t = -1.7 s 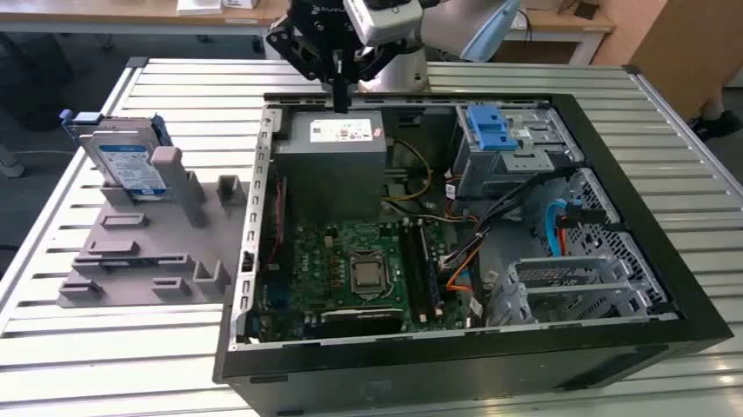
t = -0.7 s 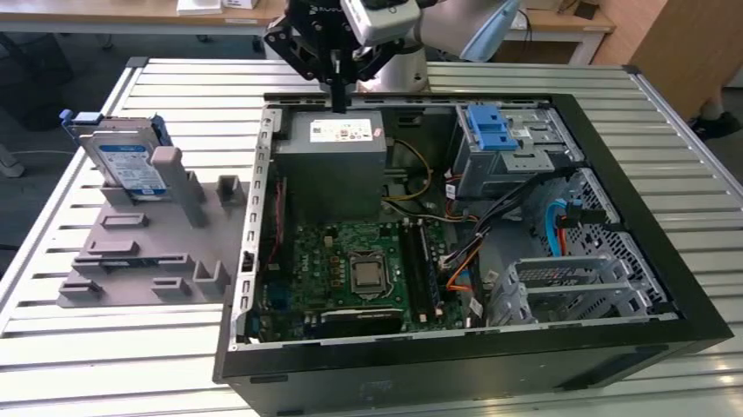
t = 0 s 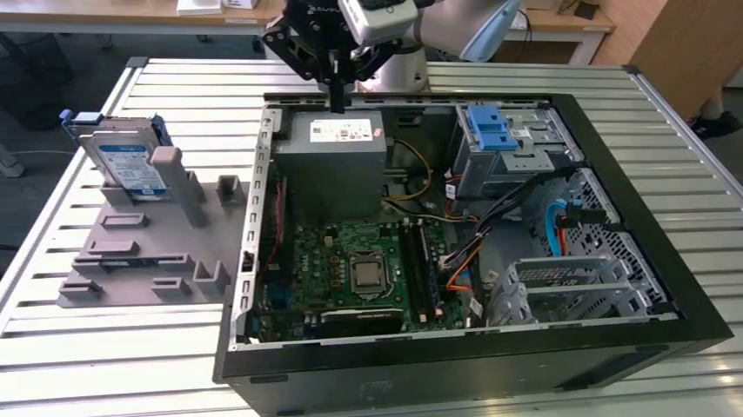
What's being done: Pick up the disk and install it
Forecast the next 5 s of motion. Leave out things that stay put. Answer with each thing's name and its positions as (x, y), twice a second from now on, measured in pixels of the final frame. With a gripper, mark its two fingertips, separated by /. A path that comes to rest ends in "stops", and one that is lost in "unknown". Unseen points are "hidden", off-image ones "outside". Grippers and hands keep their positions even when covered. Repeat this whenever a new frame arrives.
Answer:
gripper: (341, 110)/(341, 110) (340, 110)/(339, 110) (337, 110)/(337, 110) (335, 110)/(334, 110) (333, 110)/(332, 110) (330, 110)/(330, 110) (328, 110)/(327, 110) (325, 110)/(325, 110) (323, 110)/(322, 110) (319, 110)/(318, 110) (315, 110)/(315, 110)

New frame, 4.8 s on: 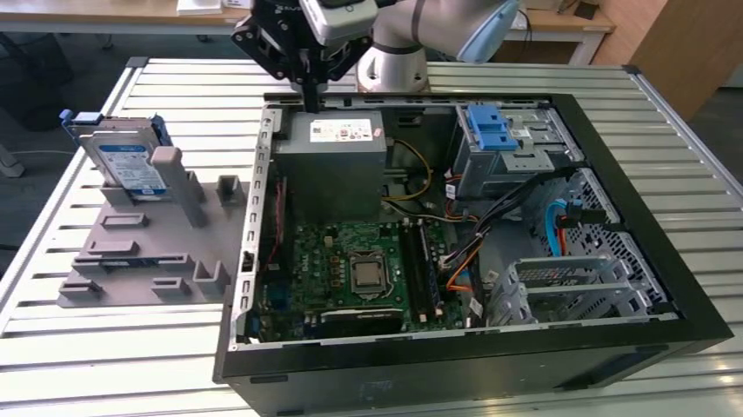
gripper: (317, 110)/(316, 110) (314, 110)/(313, 110) (310, 110)/(310, 110) (307, 109)/(306, 109) (303, 109)/(302, 109) (299, 109)/(298, 108) (296, 108)/(295, 108) (294, 108)/(294, 108) (293, 108)/(293, 108) (290, 107)/(289, 107) (287, 106)/(286, 106)

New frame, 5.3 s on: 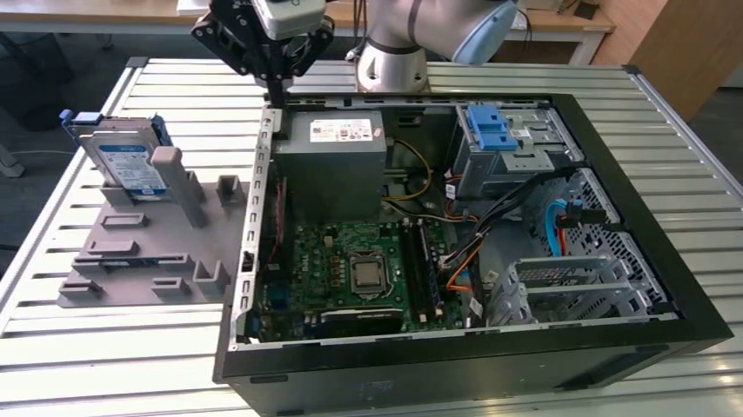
gripper: (284, 106)/(284, 106) (281, 105)/(280, 105) (278, 104)/(277, 104) (274, 103)/(274, 103) (271, 103)/(270, 103) (267, 102)/(266, 102) (263, 102)/(262, 102) (259, 101)/(259, 101) (255, 101)/(255, 101) (251, 101)/(251, 101) (247, 100)/(247, 100)

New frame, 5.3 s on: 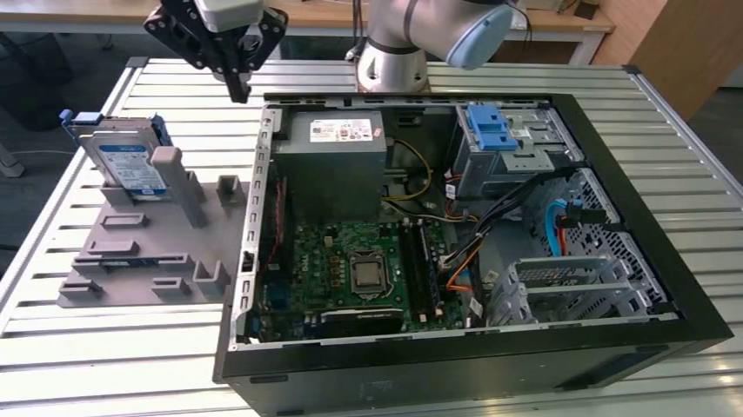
gripper: (245, 100)/(245, 100) (241, 100)/(241, 100) (237, 99)/(237, 99) (233, 99)/(233, 99) (229, 99)/(229, 99) (225, 98)/(225, 98) (222, 98)/(221, 98) (218, 98)/(218, 98) (215, 97)/(214, 97) (211, 97)/(210, 97) (208, 96)/(207, 96)

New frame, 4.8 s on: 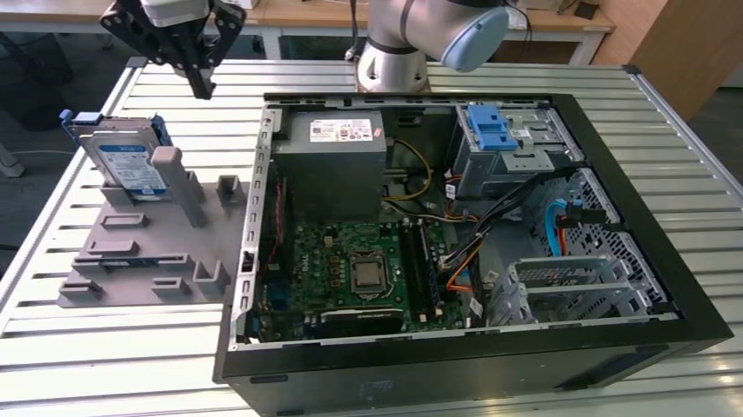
gripper: (209, 96)/(209, 96) (206, 96)/(206, 96) (203, 95)/(203, 95) (200, 95)/(200, 95) (198, 94)/(197, 94) (197, 94)/(196, 94) (196, 94)/(195, 94) (192, 94)/(192, 94) (185, 94)/(184, 94) (177, 94)/(177, 94) (170, 94)/(170, 94)

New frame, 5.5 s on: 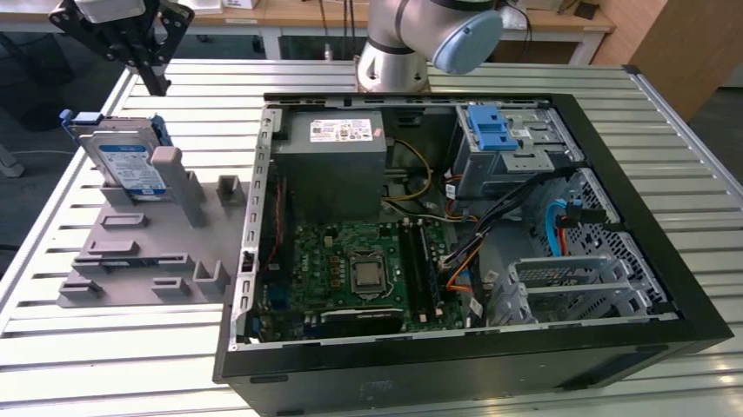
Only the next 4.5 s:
gripper: (163, 93)/(163, 93) (160, 93)/(160, 93) (160, 93)/(160, 93) (159, 93)/(159, 93) (155, 94)/(155, 94) (152, 95)/(151, 95) (146, 97)/(146, 97) (140, 98)/(140, 98) stops

